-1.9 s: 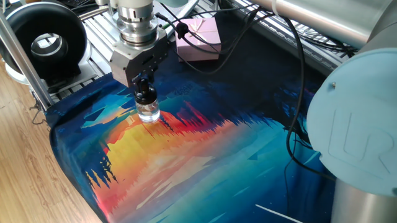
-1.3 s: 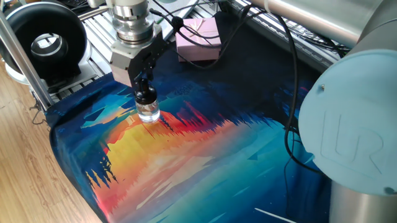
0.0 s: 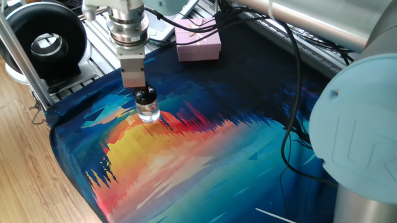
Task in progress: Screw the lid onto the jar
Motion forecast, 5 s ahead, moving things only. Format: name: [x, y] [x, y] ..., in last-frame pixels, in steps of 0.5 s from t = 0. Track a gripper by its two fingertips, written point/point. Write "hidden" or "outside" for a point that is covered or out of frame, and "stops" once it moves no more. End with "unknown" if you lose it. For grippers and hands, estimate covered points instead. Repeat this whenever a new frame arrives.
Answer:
gripper: [135, 89]/[135, 77] [137, 90]/[136, 78] [141, 91]/[139, 79] [142, 92]/[139, 81] [142, 92]/[139, 80] [142, 92]/[139, 80] [141, 89]/[139, 83] stops

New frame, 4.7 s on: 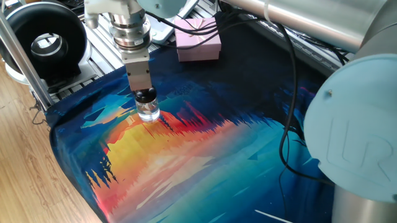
black jar lid: [146, 94] [146, 94] [146, 94] [144, 94] [144, 94] [143, 94] [142, 93] [141, 93] [140, 92] stops
clear glass jar: [148, 109] [148, 108] [148, 108] [147, 108] [146, 108] [145, 108] [144, 108] [144, 107] [143, 107] stops
gripper: [142, 88]/[141, 82] [143, 86]/[142, 84] [142, 86]/[142, 84] [140, 86]/[141, 84] [140, 86]/[141, 84] [139, 86]/[140, 84] [139, 85]/[140, 83] [139, 86]/[140, 84] [138, 84]/[139, 82] [134, 83]/[136, 82] [131, 85]/[137, 81]

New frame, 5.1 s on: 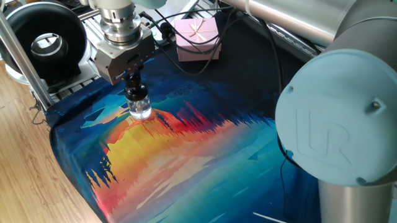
gripper: [131, 85]/[137, 81] [129, 88]/[141, 79] [130, 87]/[140, 77] [130, 89]/[136, 77] [128, 90]/[130, 78] [129, 90]/[129, 78] [131, 90]/[130, 78] [132, 88]/[131, 82] [133, 88]/[132, 82] stops

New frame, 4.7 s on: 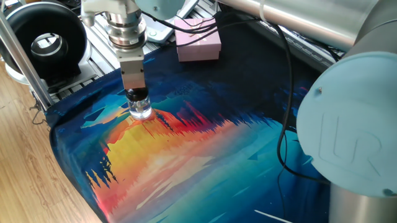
gripper: [134, 87]/[134, 81] [134, 87]/[134, 81] [136, 86]/[137, 80] [138, 83]/[139, 81] [136, 83]/[137, 82] [135, 82]/[136, 80] [134, 81]/[135, 80] [131, 86]/[140, 77] [130, 86]/[140, 77] [129, 84]/[138, 73] [132, 84]/[137, 73]

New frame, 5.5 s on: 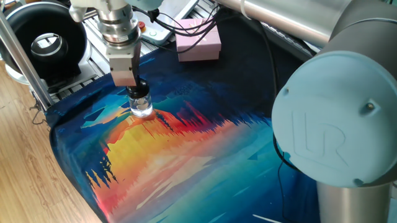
gripper: [133, 88]/[135, 76] [133, 85]/[133, 79] [134, 84]/[134, 79] [135, 84]/[135, 78] [136, 84]/[136, 78] [136, 83]/[137, 78] [135, 82]/[137, 76] [132, 82]/[135, 76] [131, 79]/[133, 77] stops

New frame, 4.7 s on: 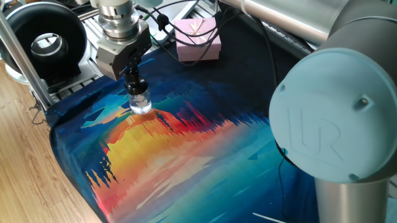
gripper: [133, 78]/[134, 76] [133, 77]/[134, 75] [132, 78]/[138, 73] [136, 77]/[140, 72] [135, 74]/[139, 69] [133, 74]/[137, 69] [135, 76]/[139, 71] stops

